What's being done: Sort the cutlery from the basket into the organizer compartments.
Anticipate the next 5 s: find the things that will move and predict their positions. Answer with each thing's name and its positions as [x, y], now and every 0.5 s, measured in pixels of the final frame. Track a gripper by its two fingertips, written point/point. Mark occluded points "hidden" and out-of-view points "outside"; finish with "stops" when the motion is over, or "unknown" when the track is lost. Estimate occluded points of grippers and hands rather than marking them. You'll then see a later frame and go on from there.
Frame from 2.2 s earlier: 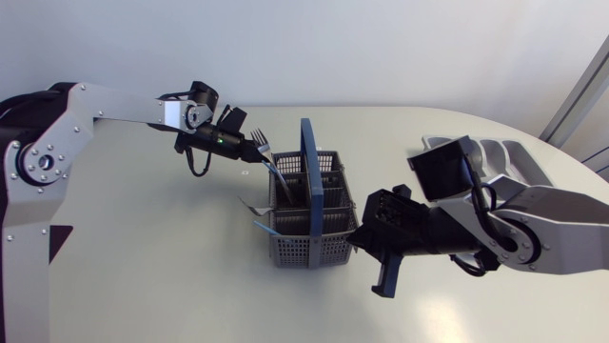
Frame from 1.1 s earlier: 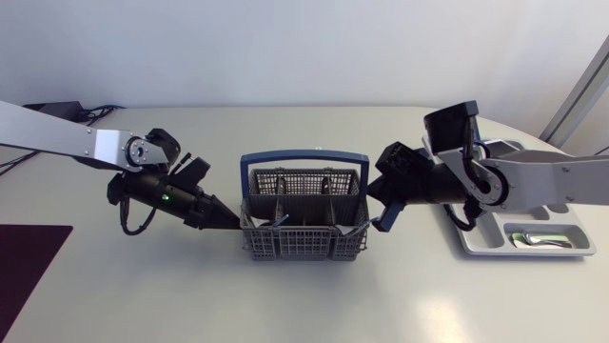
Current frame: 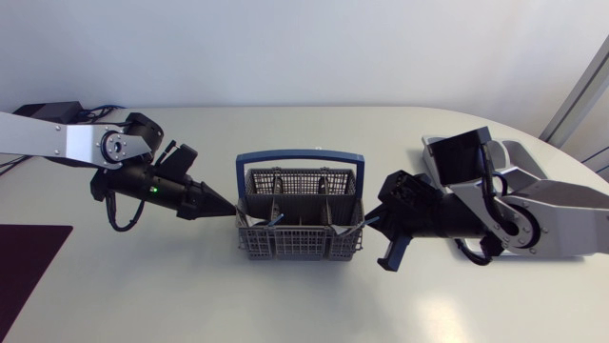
robot's left gripper: [239, 218]/[239, 218] [220, 209]/[220, 209] [203, 208]/[204, 210] [204, 215]/[205, 218] [206, 227]/[207, 230] [208, 228]/[209, 231] [213, 228]/[214, 230] [222, 227]/[223, 229] [225, 227]/[225, 229] [223, 230]/[223, 232] [219, 229]/[220, 232]
robot's right gripper: [362, 222]/[362, 222] [380, 207]/[380, 206] [391, 218]/[399, 204] [371, 224]/[382, 205] [366, 230]/[375, 216] [363, 234]/[368, 226] [368, 234]/[371, 226] [362, 232]/[365, 224] [361, 230]/[363, 224] stops

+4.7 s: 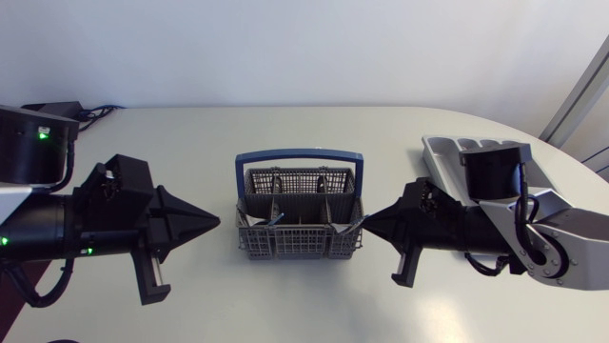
blue straw: [351, 230] [352, 229] [361, 224] [397, 198] [432, 173] [471, 177] [482, 196] [473, 204] [464, 207] stops
robot's left gripper: [220, 229]/[220, 232] [218, 229]/[219, 231] [219, 232]/[220, 234] [218, 231]/[219, 234] [218, 236]/[218, 239] [230, 260]/[231, 263] [230, 262]/[231, 265] [232, 263]/[233, 266] [234, 261]/[235, 264] [252, 253]/[254, 258] [270, 232]/[275, 242]
robot's right gripper: [359, 226]/[359, 225] [356, 230]/[359, 222] [353, 224]/[355, 220] [358, 214]/[358, 213] [401, 159]/[401, 159] [484, 162]/[485, 161] [486, 178]/[486, 178] [468, 182]/[468, 182] [452, 186]/[458, 185] [454, 172]/[468, 166] [435, 181]/[452, 171]

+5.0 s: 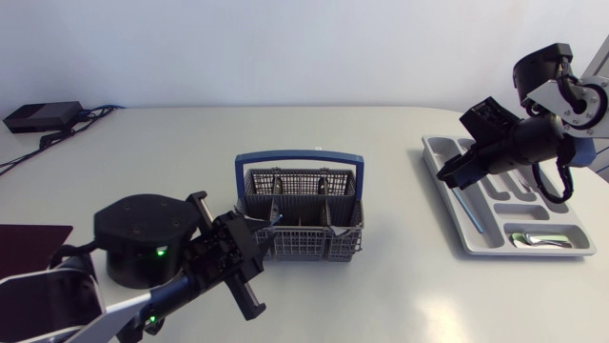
blue straw: [265, 230] [265, 229] [265, 223] [253, 194] [253, 175] [276, 170] [300, 159] [321, 157] [410, 130] [481, 163] [473, 188]
robot's left gripper: [269, 231]/[275, 241] [270, 217]/[276, 228] [277, 215]/[278, 216] [255, 170]/[256, 171] [259, 167]/[259, 167] [281, 150]/[281, 151] [304, 136]/[304, 136] [297, 121]/[307, 130] [272, 82]/[304, 103] [326, 176]/[347, 210] [323, 212]/[335, 242]
robot's right gripper: [436, 180]/[453, 170] [431, 183]/[449, 171] [427, 191]/[445, 178] [414, 191]/[432, 174] [360, 209]/[374, 180] [306, 213]/[320, 181] [289, 204]/[297, 184] [302, 192]/[303, 191] [393, 162]/[393, 161] [470, 185]/[471, 185] [465, 204]/[466, 203]

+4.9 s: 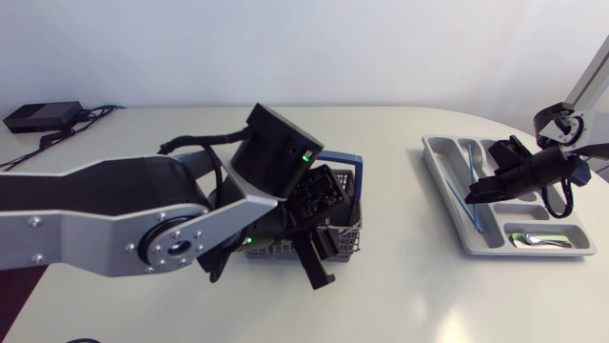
blue straw: [474, 187] [470, 196] [467, 204] [464, 212] stops
silver fork: [338, 233] hidden hidden hidden hidden [337, 191] [337, 175] [339, 188] [345, 194] [404, 178] [487, 156]
robot's left gripper: [321, 209]/[334, 240] [329, 218]/[341, 249] [345, 222]/[352, 238] [350, 233]/[351, 236] [347, 222]/[347, 222] [339, 180]/[339, 180] [342, 163]/[342, 163] [343, 172]/[343, 172] [335, 158]/[339, 162] [267, 72]/[287, 74] [226, 114]/[247, 137]
robot's right gripper: [465, 204]/[466, 204] [454, 211]/[464, 211] [456, 204]/[480, 203] [456, 197]/[484, 193] [439, 196]/[467, 181] [402, 204]/[421, 166] [349, 227]/[360, 177] [329, 213]/[331, 200] [329, 209]/[329, 209] [396, 186]/[396, 186] [488, 168]/[488, 168]

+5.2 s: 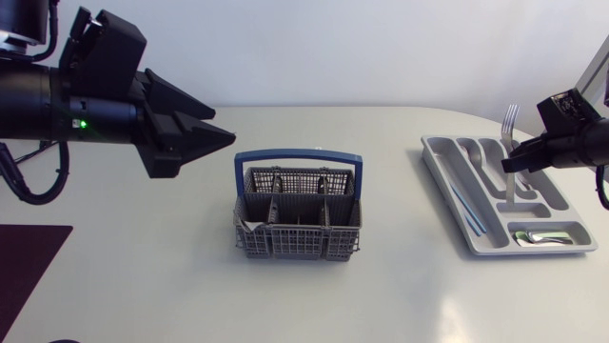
silver fork: [510, 155] [521, 152] [510, 160] [496, 171] stops
robot's left gripper: [217, 123]/[237, 150] [206, 144]/[224, 174] [205, 155]/[222, 191] [197, 163]/[212, 203] [193, 197]/[205, 238] [209, 213]/[220, 251] [216, 215]/[227, 252] [225, 219]/[235, 256] [232, 219]/[243, 253] [241, 210]/[251, 238] [239, 208]/[250, 237]
robot's right gripper: [508, 159]/[508, 159] [522, 152]/[522, 152] [507, 158]/[507, 158] [498, 171]/[501, 171] [493, 166]/[517, 162] [435, 165]/[463, 149] [364, 209]/[385, 174] [299, 238]/[316, 199] [275, 243]/[287, 211] [265, 239]/[278, 208] [255, 231]/[264, 209]

